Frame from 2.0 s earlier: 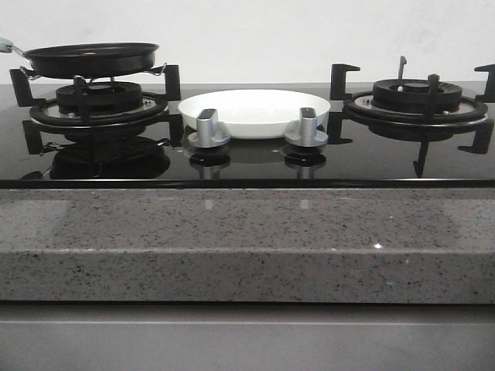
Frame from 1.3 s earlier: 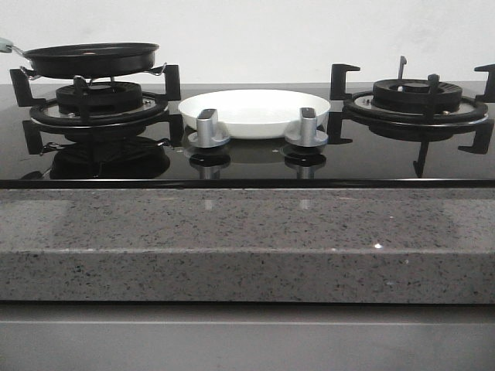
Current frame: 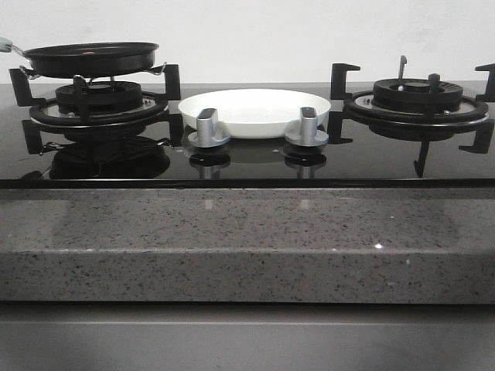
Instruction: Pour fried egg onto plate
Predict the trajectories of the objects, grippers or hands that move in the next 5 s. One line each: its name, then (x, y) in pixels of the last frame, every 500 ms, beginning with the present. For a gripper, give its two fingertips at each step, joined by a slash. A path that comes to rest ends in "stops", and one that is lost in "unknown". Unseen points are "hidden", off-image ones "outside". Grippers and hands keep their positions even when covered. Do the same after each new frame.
white plate: (254, 113) (254, 113) (254, 113) (254, 113) (254, 113) (255, 113) (256, 113) (256, 107) (247, 73) (242, 38) (247, 88)
robot's right gripper: outside outside outside outside (341, 43)/(381, 46) (323, 82)/(356, 87) (314, 103)/(339, 106) (320, 104)/(323, 104) (313, 51)/(314, 52) (322, 28)/(324, 29) (333, 83)/(335, 83)

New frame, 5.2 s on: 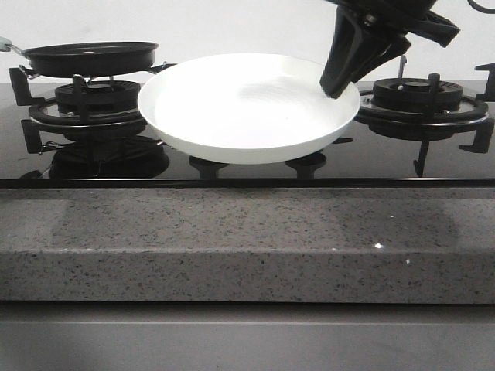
black frying pan: (87, 60) (87, 60) (86, 59) (86, 59) (85, 59) (85, 59) (88, 57) (94, 50) (102, 2) (153, 8) (211, 12)
fried egg: (90, 59) (90, 59) (90, 59) (90, 59) (90, 59) (90, 59) (91, 57) (99, 51) (110, 2) (159, 19) (213, 29)

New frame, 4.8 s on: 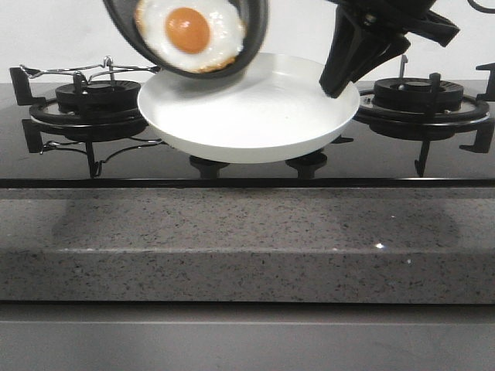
white plate: (249, 108) (250, 111) (251, 114) (251, 114) (251, 114) (251, 114) (251, 114) (251, 114) (251, 114) (251, 114) (250, 97)
black frying pan: (184, 12) (224, 9) (185, 4) (91, 5) (75, 27) (84, 56) stops
fried egg: (189, 29) (239, 56) (259, 99) (259, 100) (259, 100) (259, 100) (259, 100) (259, 100) (259, 100) (259, 100) (258, 85)

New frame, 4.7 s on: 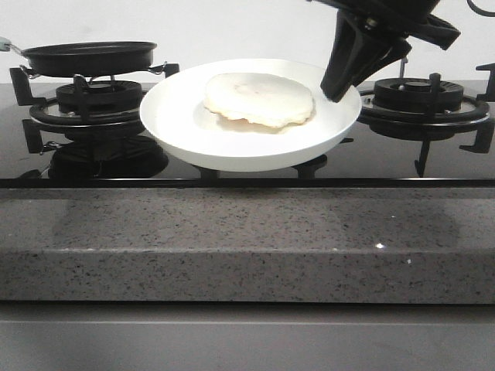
white plate: (251, 114) (249, 87) (248, 59) (246, 81) (243, 106) (241, 113) stops
fried egg: (259, 100) (258, 76) (257, 51) (254, 74) (250, 99) (247, 105) stops
robot's right gripper: (333, 85)/(335, 86) (331, 80)/(333, 80) (330, 12)/(332, 13) (310, 82)/(311, 83) (302, 89)/(321, 94) outside outside outside outside outside outside

